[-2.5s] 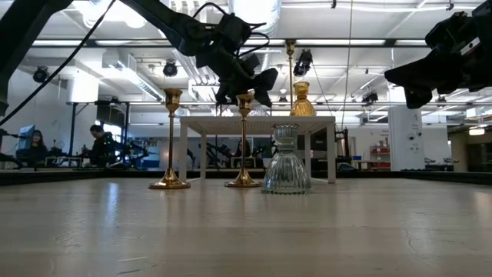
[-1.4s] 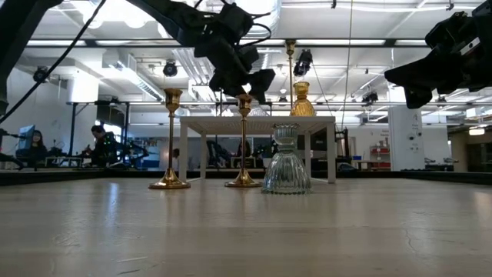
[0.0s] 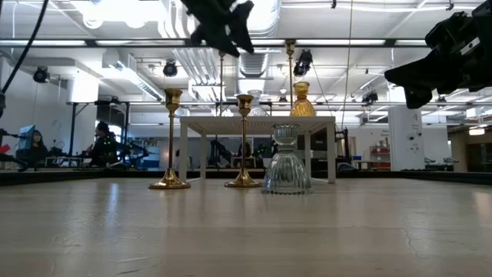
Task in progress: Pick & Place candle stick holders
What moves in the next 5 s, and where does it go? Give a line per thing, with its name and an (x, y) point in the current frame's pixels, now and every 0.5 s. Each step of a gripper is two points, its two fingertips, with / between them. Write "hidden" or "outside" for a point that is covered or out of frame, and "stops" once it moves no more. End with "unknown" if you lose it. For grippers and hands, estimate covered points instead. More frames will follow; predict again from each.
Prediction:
robot's left gripper: (237, 48)/(251, 44) (198, 5)/outside outside (157, 16)/(165, 4) (161, 53)/(156, 39) (145, 70)/(132, 53) (136, 68)/(108, 49) (157, 75)/(122, 56) (164, 91)/(141, 77) (144, 130)/(131, 124) (165, 123)/(165, 119)

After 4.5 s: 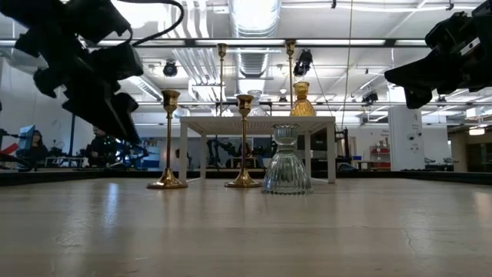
brass candlestick holder: (168, 140) (169, 140) (169, 140) (169, 139) (188, 104) (206, 68) (228, 39) (257, 56) (267, 70) (269, 76) (270, 78)
robot's left gripper: (144, 130)/(131, 124) (165, 123)/(165, 119) (176, 120)/(178, 117) (180, 116)/(180, 115) (185, 103)/(185, 103) (198, 44)/(198, 43) (229, 20)/(229, 19) (257, 39)/(258, 38) (267, 50)/(268, 49) (271, 58)/(271, 58) (270, 58)/(271, 57)

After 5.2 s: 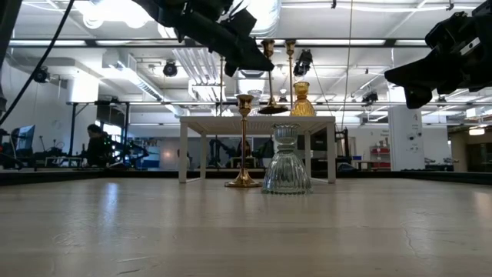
robot's left gripper: (271, 57)/(272, 56) (271, 58)/(271, 57) (274, 64)/(274, 64) (273, 67)/(275, 65) (272, 68)/(275, 64) (267, 72)/(272, 67) (253, 62)/(258, 56) (222, 50)/(225, 42) (195, 12)/outside (210, 50)/(193, 34) (244, 111)/(228, 93)

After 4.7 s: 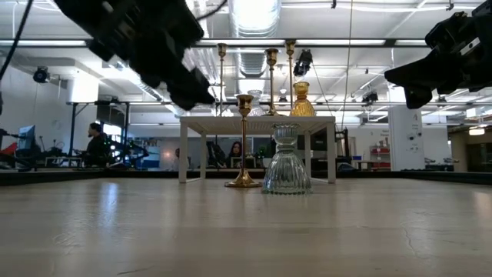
clear ribbed glass candle holder: (286, 159) (286, 159) (286, 159) (286, 158) (287, 155) (288, 151) (257, 104) (219, 72) (207, 71) (211, 80) (215, 90)
robot's left gripper: (220, 77)/(205, 60) (257, 117)/(243, 104) (275, 128)/(272, 124) (302, 129)/(305, 124) (303, 139)/(305, 134) (307, 130)/(308, 126) (291, 77)/(289, 69) (224, 56)/(222, 48) (210, 58)/(215, 54) (219, 74)/(224, 72) (219, 79)/(225, 77)

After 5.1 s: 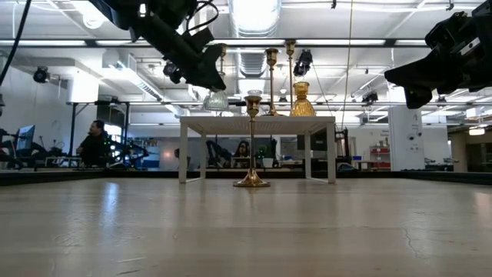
robot's left gripper: (219, 80)/(224, 78) (216, 86)/(222, 85) (215, 90)/(221, 88) (215, 90)/(221, 88) (216, 92)/(222, 90) (216, 94)/(224, 91) (215, 94)/(224, 91) (208, 87)/(218, 84) (184, 82)/(187, 74) (191, 59)/(179, 46) (220, 97)/(212, 91)

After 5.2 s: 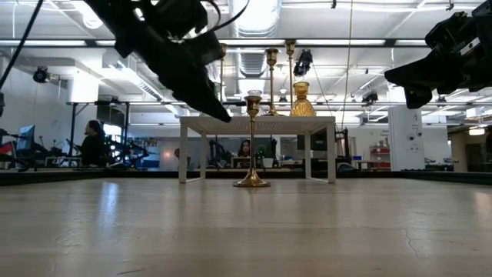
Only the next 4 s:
brass candlestick holder: (252, 142) (252, 142) (252, 142) (252, 142) (254, 142) (270, 140) stops
robot's left gripper: (233, 106)/(231, 101) (245, 111)/(252, 108) (252, 115)/(260, 112) (257, 111)/(261, 109) (259, 110)/(261, 109) (261, 109)/(261, 109) (252, 125)/(252, 124) (259, 117)/(266, 111) (272, 116)/(280, 109)

